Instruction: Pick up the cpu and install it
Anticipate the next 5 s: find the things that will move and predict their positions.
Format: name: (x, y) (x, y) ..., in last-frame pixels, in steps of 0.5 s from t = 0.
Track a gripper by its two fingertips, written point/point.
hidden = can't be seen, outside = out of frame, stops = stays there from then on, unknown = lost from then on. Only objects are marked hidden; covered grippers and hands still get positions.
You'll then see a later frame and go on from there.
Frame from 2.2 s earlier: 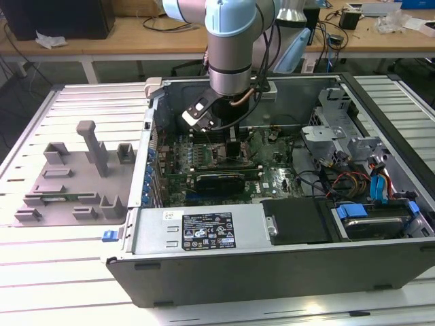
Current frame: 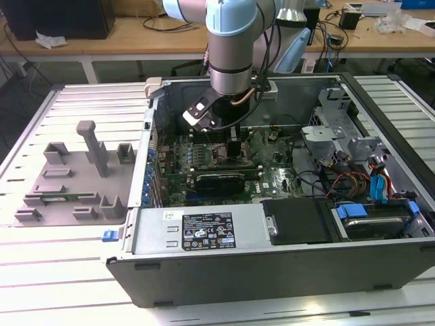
gripper: (232, 162)/(230, 147) (232, 161)/(230, 146) (232, 156)/(230, 141) (233, 153)/(231, 138) (233, 151)/(231, 136) (233, 151)/(231, 136) (233, 149)/(231, 140) (232, 145)/(232, 144) (232, 145)/(232, 145) stops

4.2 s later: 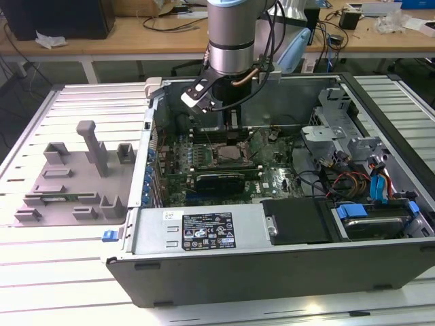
gripper: (232, 145)/(232, 145) (232, 145)/(232, 145) (232, 149)/(231, 149) (231, 153)/(231, 153) (231, 156)/(231, 156) (231, 155)/(231, 155) (231, 151)/(231, 151) (232, 144)/(232, 144) stops

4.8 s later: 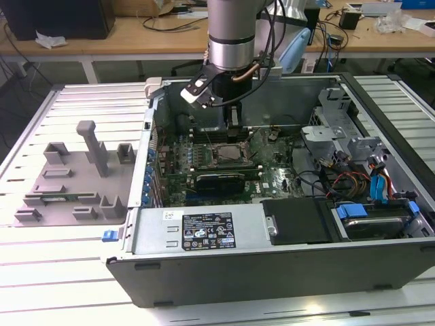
gripper: (232, 143)/(232, 143) (232, 143)/(232, 143) (233, 137)/(233, 137) (233, 132)/(233, 132) (233, 128)/(233, 128) (233, 127)/(233, 127) (241, 127)/(241, 127) (250, 127)/(250, 127) (258, 127)/(258, 127) (264, 129)/(264, 129) (269, 132)/(269, 132)

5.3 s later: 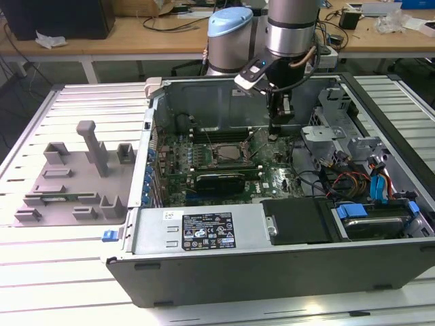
metal CPU socket cover: (254, 143) (254, 143) (254, 143) (254, 143) (254, 143) (251, 142) (247, 141) (245, 140) (241, 142) (235, 147) (228, 152)
gripper: (275, 135)/(275, 135) (276, 137)/(276, 137) (274, 137)/(274, 137) (272, 136)/(272, 136) (268, 136)/(268, 136) (264, 135)/(264, 135) (260, 134)/(259, 134) (254, 133)/(254, 133) (249, 132)/(249, 132) stops

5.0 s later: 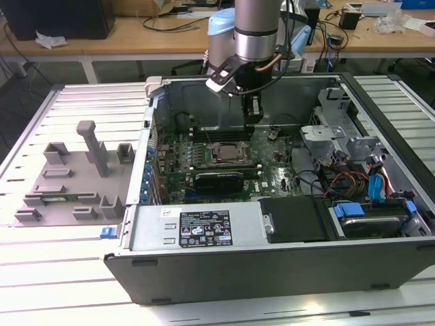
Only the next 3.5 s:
gripper: (249, 133)/(249, 133) (246, 138)/(246, 138) (241, 143)/(241, 142) stops

